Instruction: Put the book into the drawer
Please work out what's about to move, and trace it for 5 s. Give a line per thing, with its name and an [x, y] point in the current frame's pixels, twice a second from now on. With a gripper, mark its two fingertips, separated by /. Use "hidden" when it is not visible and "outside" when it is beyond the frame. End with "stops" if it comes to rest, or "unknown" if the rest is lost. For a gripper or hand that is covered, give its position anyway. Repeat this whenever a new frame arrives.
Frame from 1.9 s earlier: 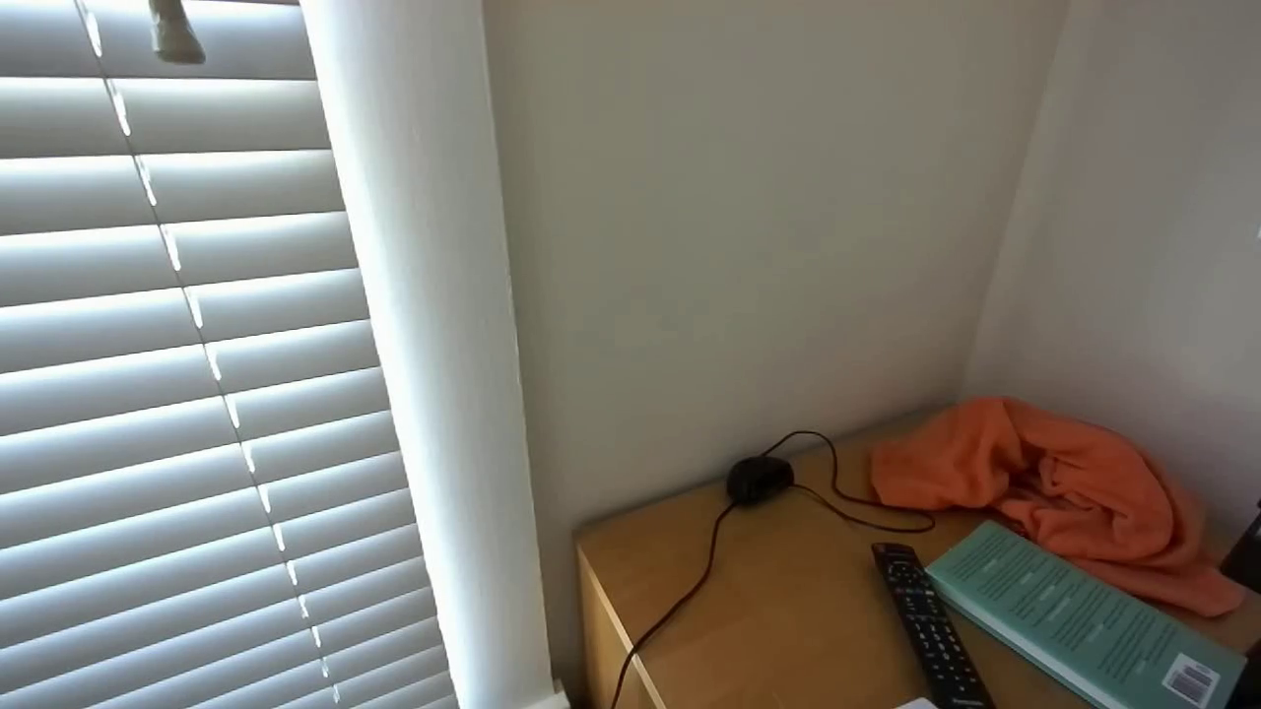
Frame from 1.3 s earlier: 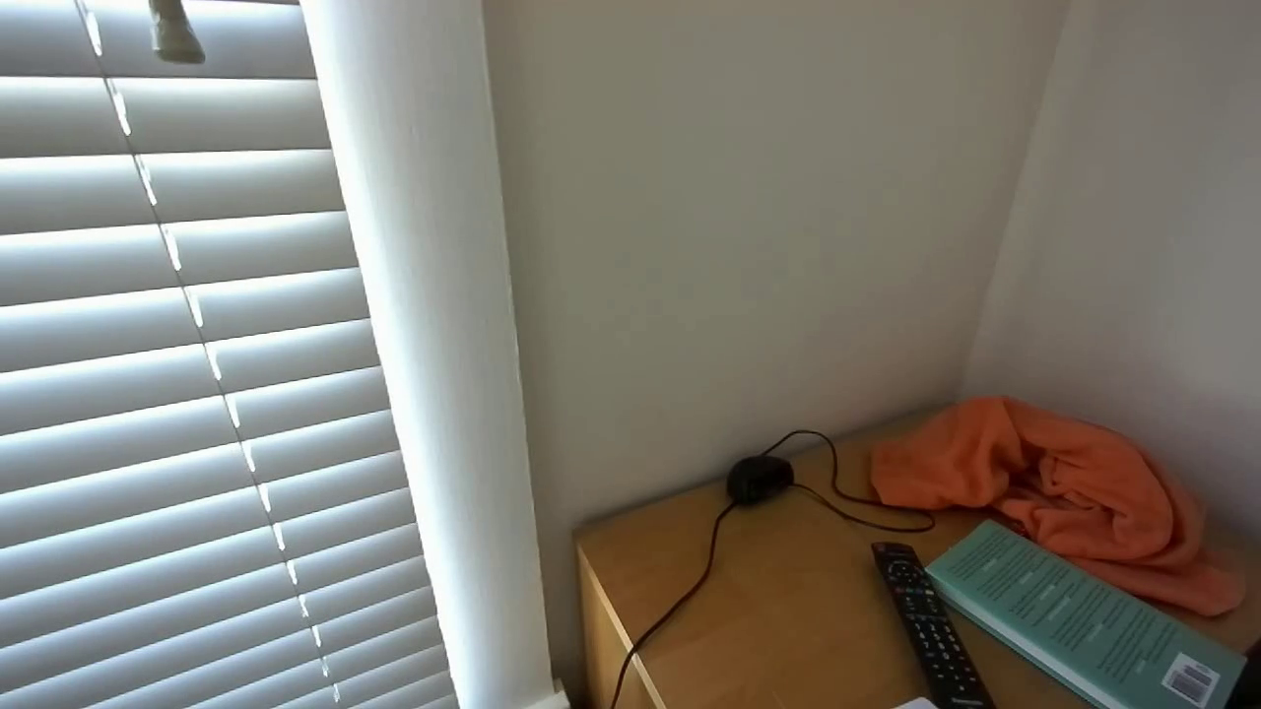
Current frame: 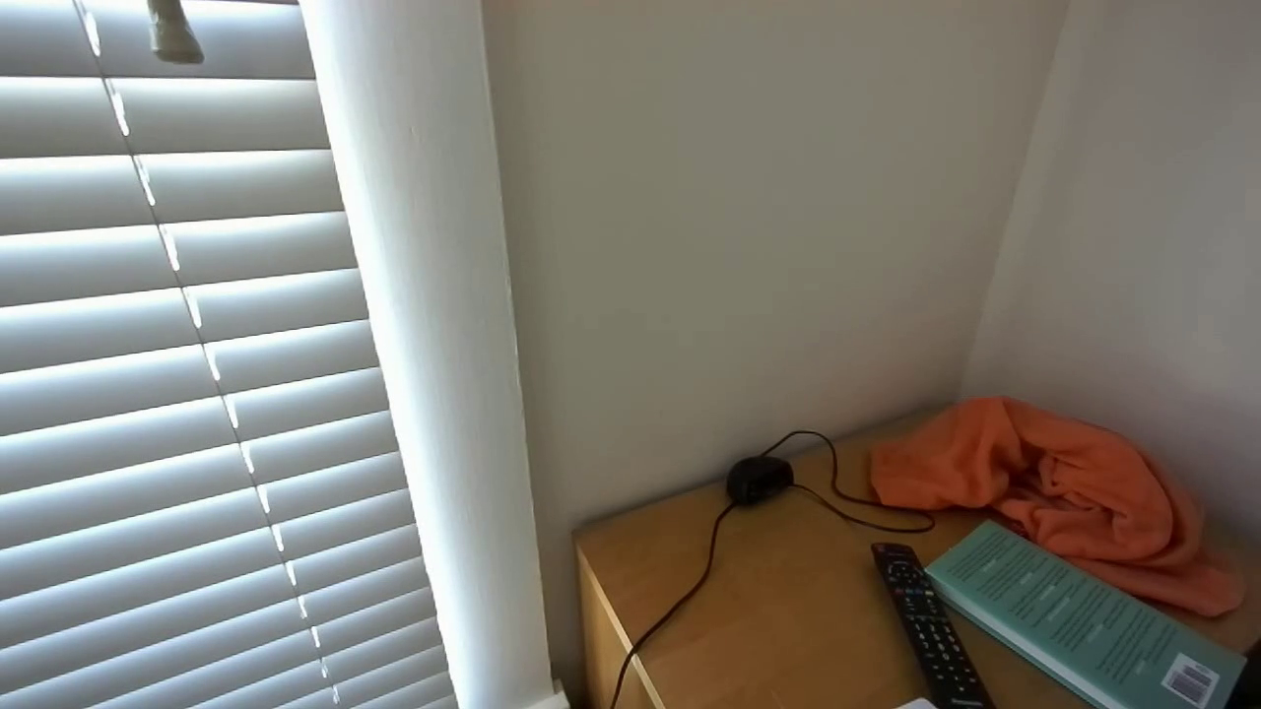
teal book: [1082, 624] [1082, 624] [1082, 624] [1082, 624] [1082, 624] [1081, 622] [1094, 624] [1111, 636] stops
black robot gripper: outside outside outside outside [1194, 674]/[1208, 705] [1193, 679]/[1208, 705] [1207, 678]/[1221, 705] [1231, 685]/[1243, 707] stops

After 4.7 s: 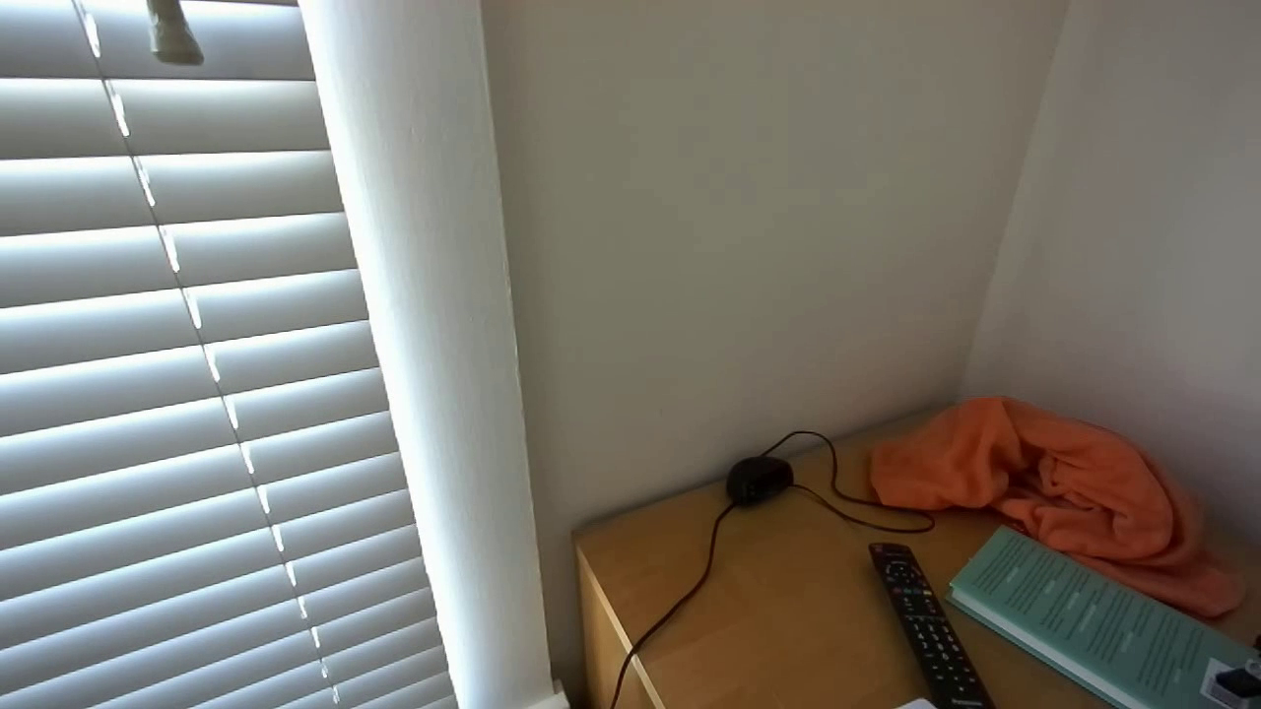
teal book: [1111, 636] [1111, 636] [1115, 639] [1129, 649] [1150, 663] [1165, 672] [1160, 666] [1155, 659] stops
black robot gripper: [1220, 681]/[1233, 707] [1231, 685]/[1242, 707] [1247, 693]/[1254, 707] [1251, 697]/[1257, 707] outside outside outside outside outside outside outside

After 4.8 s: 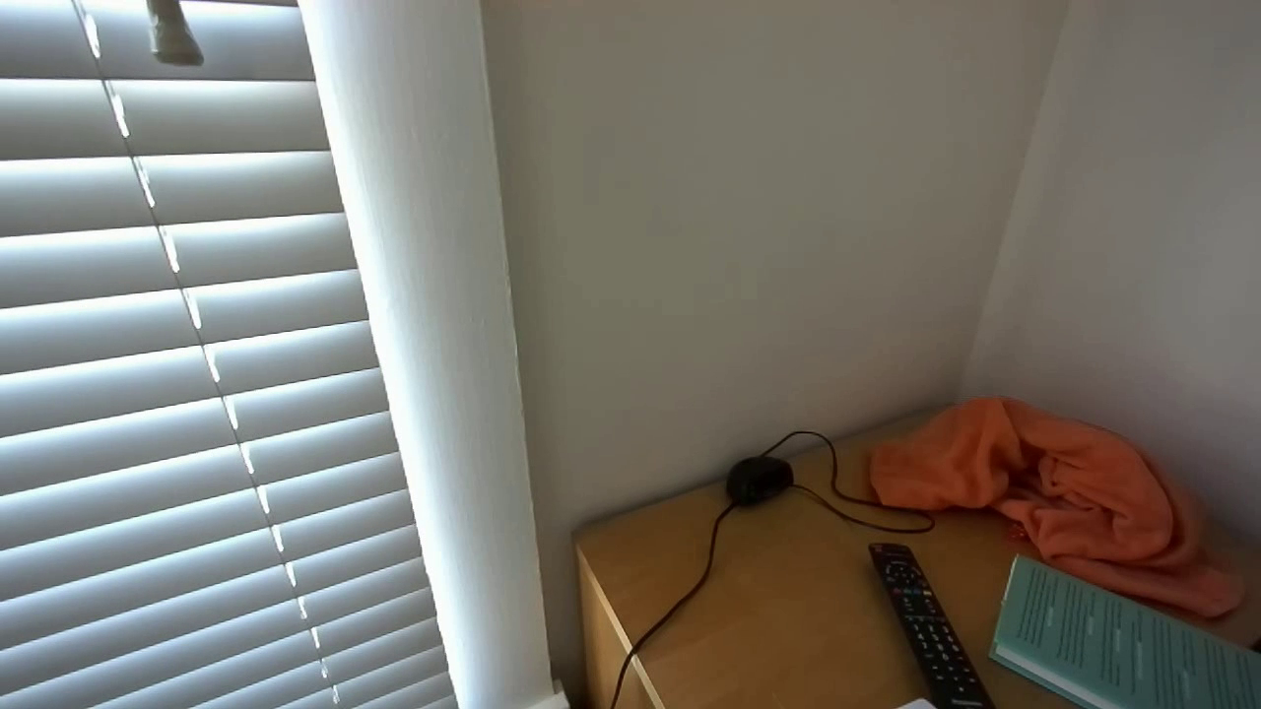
teal book: [1151, 662] [1143, 660] [1142, 664] [1141, 668] [1153, 688] [1175, 705] hidden hidden hidden hidden hidden

